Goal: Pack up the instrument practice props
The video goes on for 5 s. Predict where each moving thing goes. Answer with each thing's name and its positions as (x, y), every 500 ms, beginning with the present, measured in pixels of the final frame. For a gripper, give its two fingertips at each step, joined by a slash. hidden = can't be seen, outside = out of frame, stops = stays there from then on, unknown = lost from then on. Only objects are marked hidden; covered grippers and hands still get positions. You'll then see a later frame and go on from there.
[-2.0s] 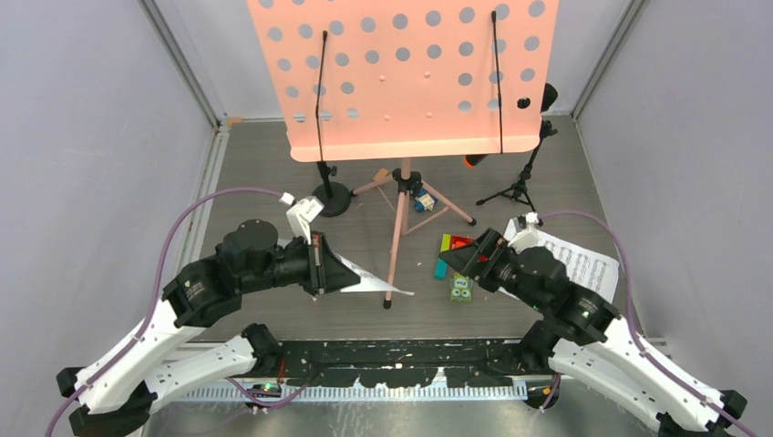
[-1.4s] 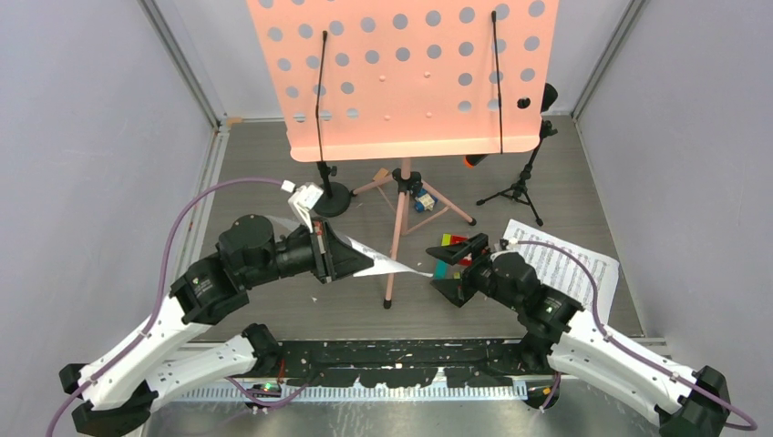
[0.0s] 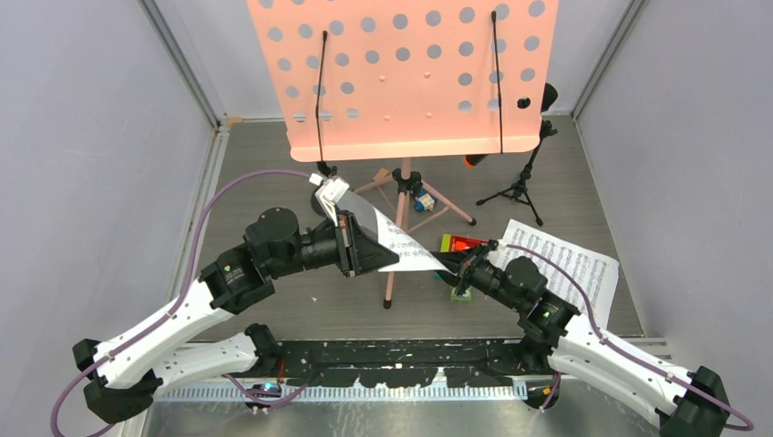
sheet music page: (383, 237) (467, 239) (551, 241) (587, 258) (590, 271) (587, 278) (582, 247) (577, 234) (571, 244) (565, 255) (564, 257)
robot's left gripper: (397, 255)/(398, 256) (375, 250)/(391, 263) (367, 253)/(384, 265) (372, 256)/(391, 266) (369, 257)/(388, 267) (371, 261)/(391, 270) (372, 261)/(392, 270) (372, 261)/(393, 271) (373, 264)/(394, 273) (372, 265)/(393, 274) (343, 256)/(371, 264)
robot's right gripper: (423, 255)/(423, 255) (473, 246)/(473, 246) (598, 257)/(598, 257) (601, 254)/(601, 255) (574, 256)/(576, 258) (576, 264)/(577, 265) (598, 237)/(598, 238) (570, 238)/(570, 238) (555, 248)/(566, 263) (545, 227)/(551, 256) (520, 222)/(538, 248)

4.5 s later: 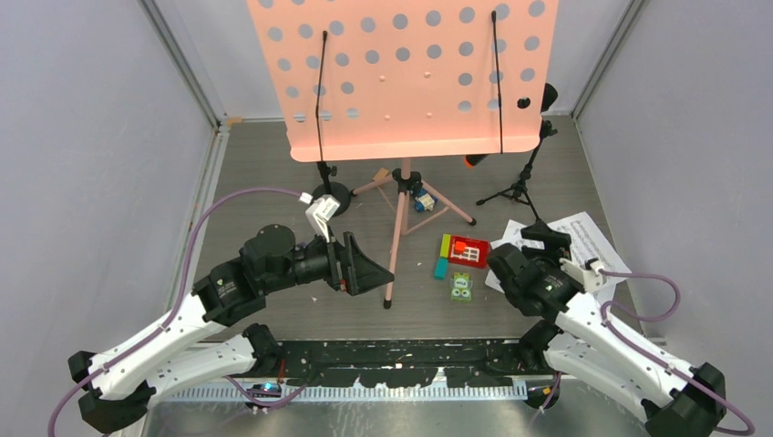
robot's left gripper: (372, 265)/(393, 274) (339, 255)/(368, 263) (327, 259)/(356, 265) (334, 250)/(363, 262) (359, 211)/(387, 235) (362, 168)/(382, 198) (377, 153)/(388, 185) (372, 167)/(383, 201) (369, 158)/(381, 188) (378, 142)/(388, 171) (386, 131)/(392, 160)
robot's right gripper: (542, 224)/(548, 254) (517, 224)/(538, 248) (495, 231)/(531, 239) (451, 242)/(481, 236) (441, 235)/(465, 231) (451, 238)/(475, 235) (451, 240)/(474, 238) stops

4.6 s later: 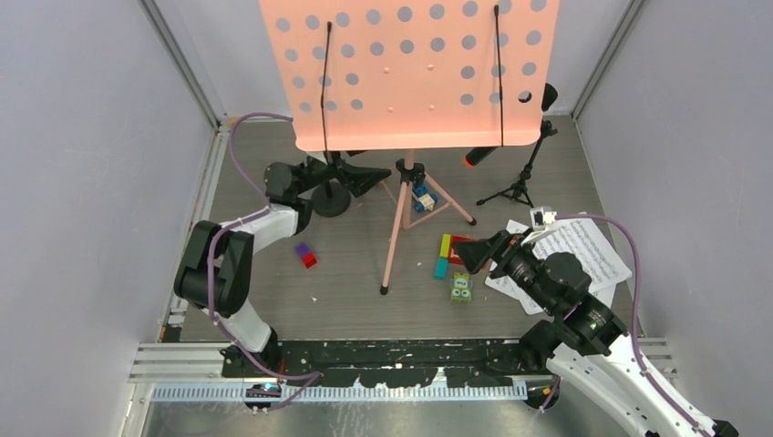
robot's left gripper: (380, 140)/(389, 169) (389, 131)/(394, 160) (404, 138)/(404, 159) (414, 149)/(414, 163) (415, 154)/(415, 163) stops
robot's right gripper: (453, 242)/(476, 241) (453, 244)/(477, 243) (453, 245)/(477, 244) (453, 245)/(477, 244) (454, 245)/(478, 244) (454, 245)/(477, 244) (454, 245)/(477, 244) (455, 242)/(478, 242) (431, 213)/(443, 220) (415, 182)/(426, 185) (417, 175)/(428, 178)

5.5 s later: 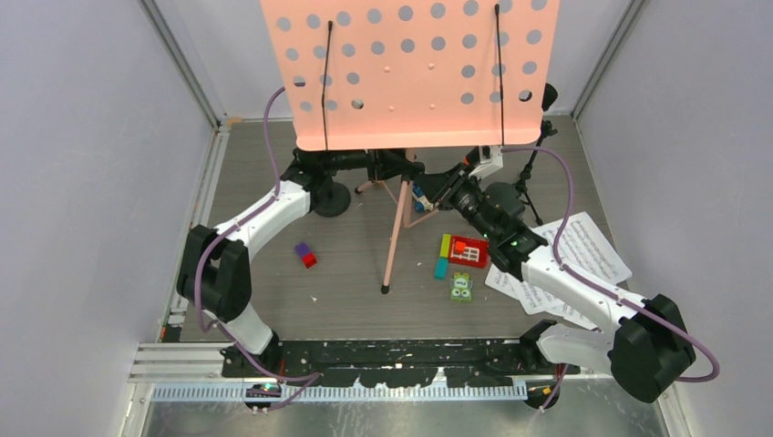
robot's right gripper: (416, 177)/(419, 178) (415, 177)/(418, 176) (415, 179)/(417, 175) (420, 181)/(421, 175) (435, 195)/(471, 173) (441, 186)/(453, 205) (435, 168)/(432, 186) (426, 172)/(424, 181) (423, 176)/(423, 177) (419, 173)/(419, 173) (417, 191)/(418, 188)

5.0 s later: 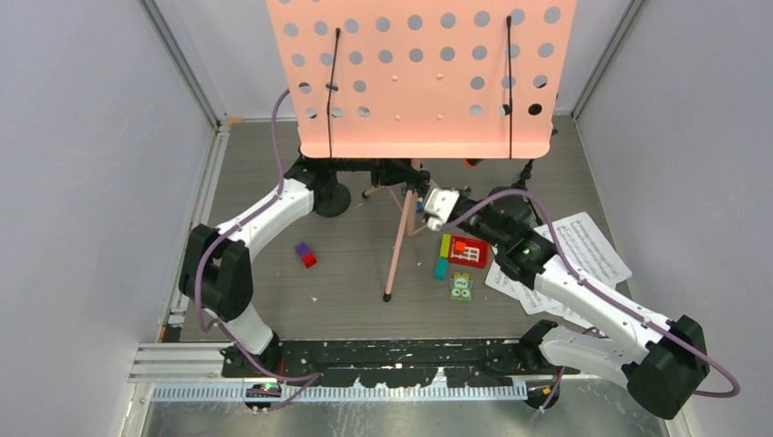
robot's right gripper: (417, 190)/(418, 187) (409, 218)/(413, 201) (433, 199)/(467, 188) (439, 189)/(447, 204) (440, 177)/(442, 190) (428, 185)/(431, 192) (426, 185)/(427, 185) (421, 186)/(421, 185) (418, 197)/(419, 194) (417, 210)/(451, 177) (419, 237)/(450, 219)

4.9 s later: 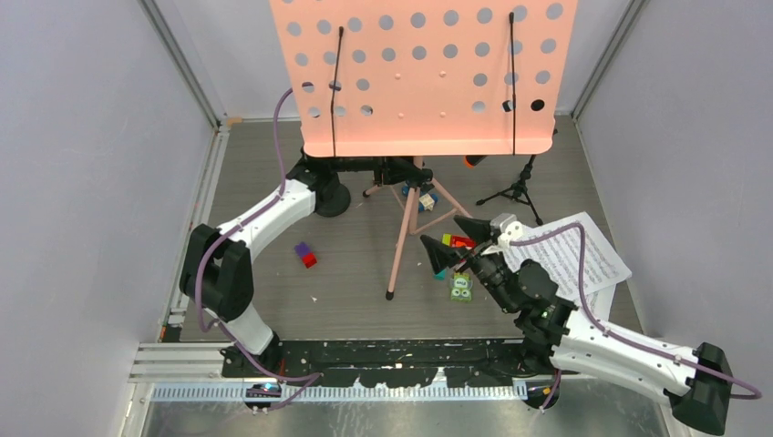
pink perforated music stand: (424, 97) (424, 97) (424, 97) (416, 99) (408, 103) (404, 106) (392, 109) (398, 110) (399, 110) (393, 104) (395, 101)
robot's left gripper: (422, 165)/(423, 171) (422, 165)/(423, 171) (422, 165)/(423, 171) (421, 159)/(424, 177) (417, 161)/(421, 188) (415, 169)/(420, 197) (420, 175)/(421, 194) (423, 175)/(424, 193) (423, 175)/(424, 193) (421, 172)/(423, 189) (419, 168)/(421, 186)
robot's right gripper: (422, 235)/(453, 217) (394, 240)/(424, 229) (394, 226)/(404, 222) (394, 224)/(397, 222) (394, 222)/(398, 220) (395, 220)/(399, 218) (390, 216)/(395, 213) (395, 212)/(420, 199) (395, 221)/(427, 202) (373, 207)/(405, 190) (381, 191)/(395, 186)

